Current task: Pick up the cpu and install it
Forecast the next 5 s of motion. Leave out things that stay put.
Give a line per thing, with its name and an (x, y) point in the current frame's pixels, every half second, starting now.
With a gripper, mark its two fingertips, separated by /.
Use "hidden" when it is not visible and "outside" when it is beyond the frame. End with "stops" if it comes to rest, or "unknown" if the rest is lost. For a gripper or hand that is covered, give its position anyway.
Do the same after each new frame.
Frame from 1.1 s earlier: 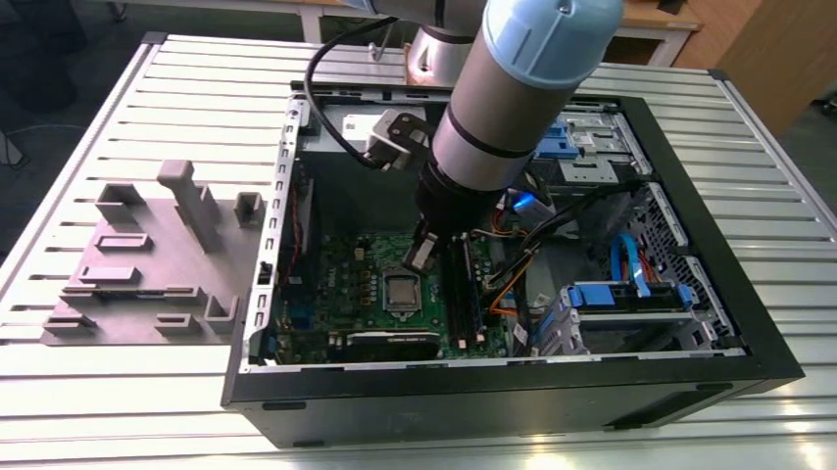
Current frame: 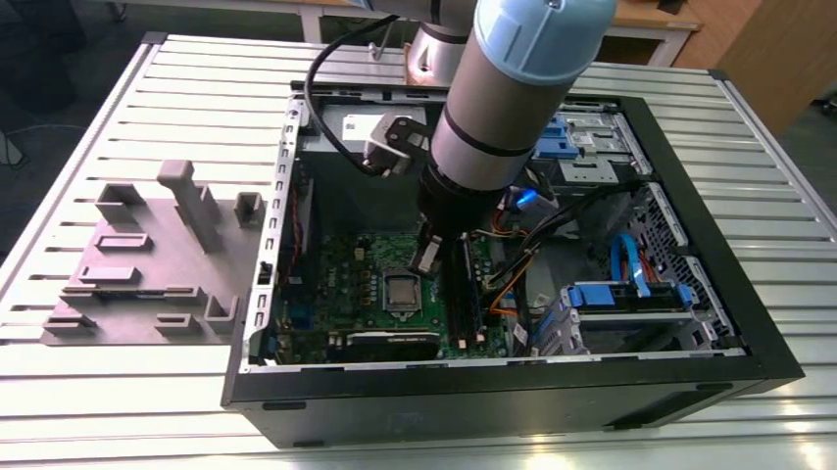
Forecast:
gripper: (427, 274)/(427, 275) (429, 275)/(429, 275) (428, 276)/(428, 276) (426, 275)/(426, 275) (424, 274)/(424, 274) (423, 274)/(423, 274) (423, 274)/(423, 274) (419, 274)/(419, 275) (415, 275)/(415, 275) (412, 280)/(412, 280) (412, 283)/(412, 284)

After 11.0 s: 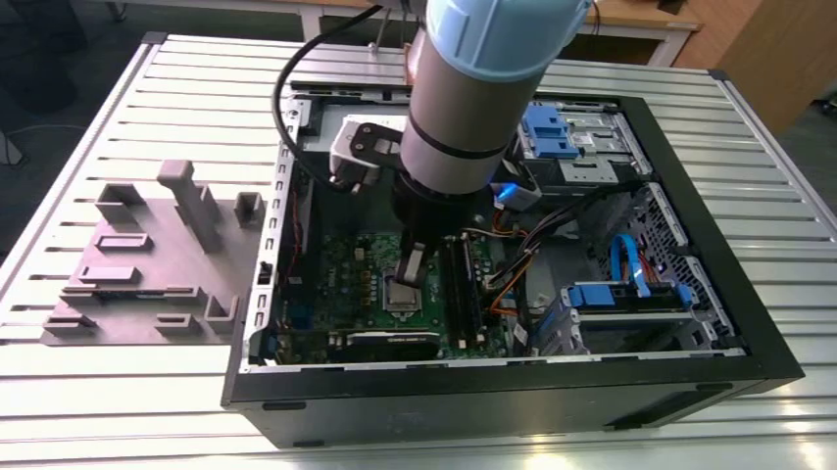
gripper: (413, 277)/(413, 277) (414, 275)/(413, 275) (414, 274)/(414, 274) (414, 271)/(414, 271) (414, 268)/(414, 268) (414, 268)/(414, 268) (414, 268)/(414, 269) (414, 268)/(414, 269) (414, 268)/(414, 268) (414, 264)/(414, 264) (414, 260)/(414, 260)

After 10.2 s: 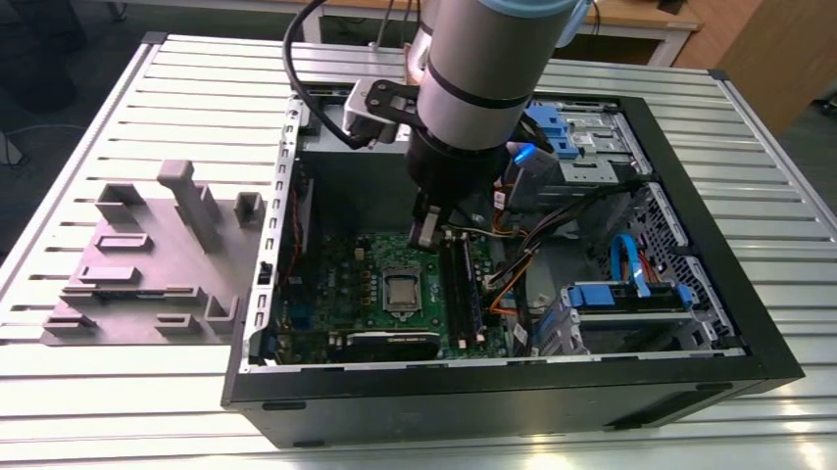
gripper: (424, 248)/(424, 249) (424, 248)/(424, 249) (424, 242)/(424, 242) (424, 234)/(424, 234) (424, 229)/(424, 229) (426, 223)/(426, 223) stops

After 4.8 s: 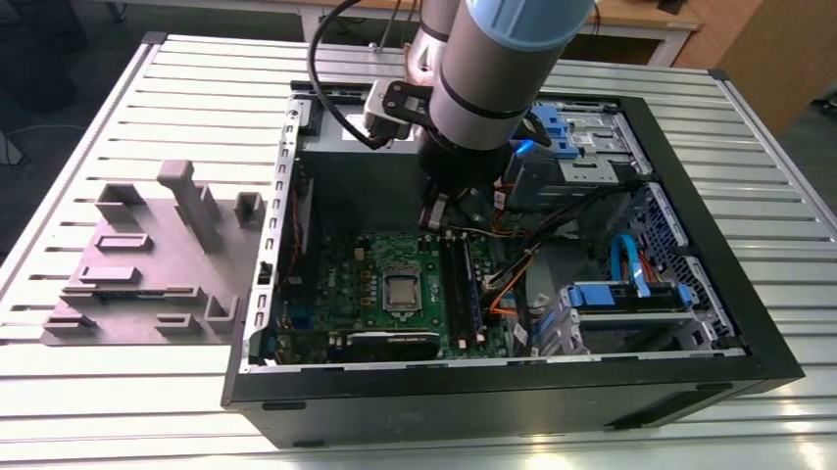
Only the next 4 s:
gripper: (431, 225)/(431, 225) (431, 228)/(431, 228) (431, 234)/(431, 234) (431, 240)/(431, 240) (431, 245)/(431, 245) (431, 250)/(431, 250) stops

